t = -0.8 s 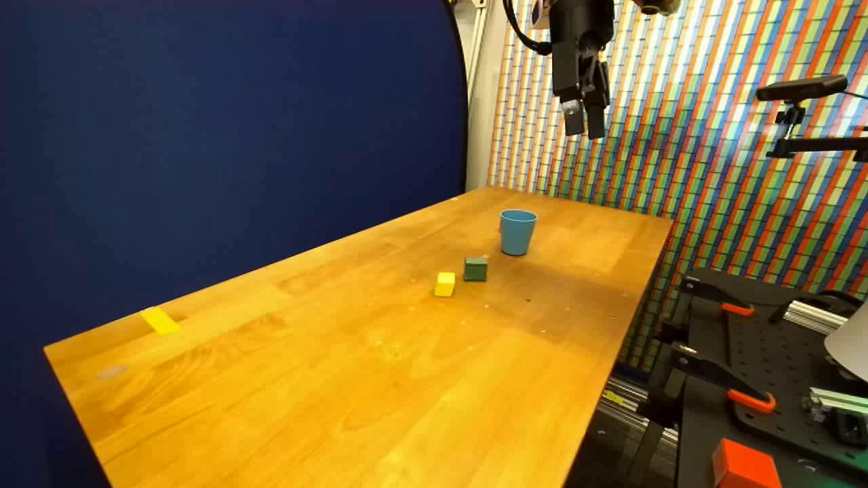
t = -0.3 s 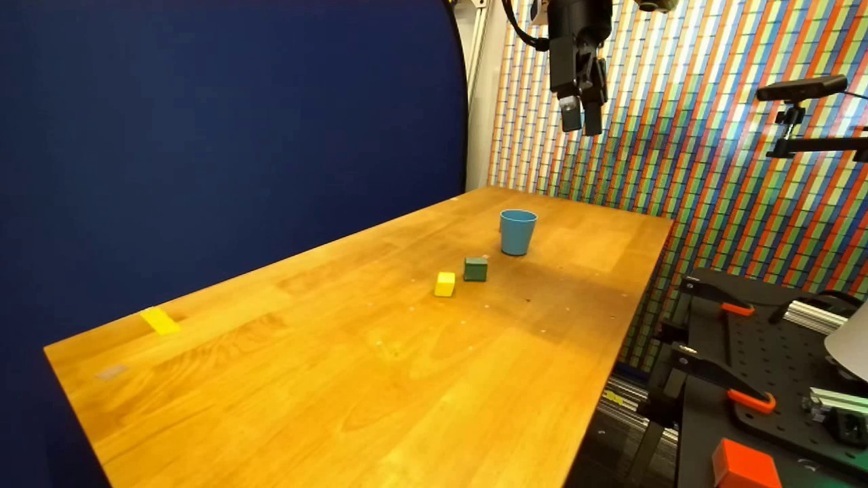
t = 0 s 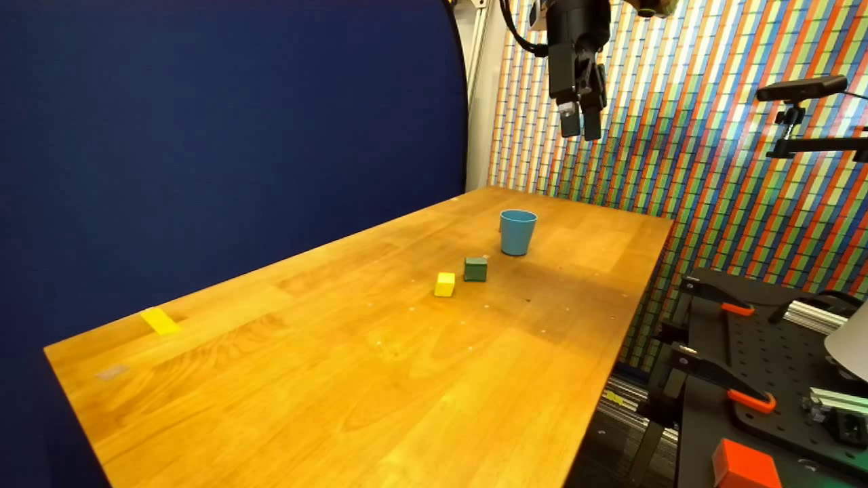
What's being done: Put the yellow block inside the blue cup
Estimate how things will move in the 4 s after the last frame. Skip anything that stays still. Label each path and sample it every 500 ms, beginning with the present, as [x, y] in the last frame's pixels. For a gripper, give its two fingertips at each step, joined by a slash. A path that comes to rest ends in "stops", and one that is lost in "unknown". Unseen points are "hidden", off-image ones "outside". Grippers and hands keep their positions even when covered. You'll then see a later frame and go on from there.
yellow block: [445, 285] [445, 285] [445, 285] [445, 285] [448, 281] [460, 258] [479, 216] [498, 176] hidden
robot gripper: [571, 136]/[593, 140] [501, 232]/[527, 224] [458, 263]/[482, 248] [432, 283]/[456, 268] [433, 289]/[451, 276] [446, 267]/[460, 254] [466, 223]/[481, 212] [485, 182]/[502, 173] [500, 187]/[523, 180]

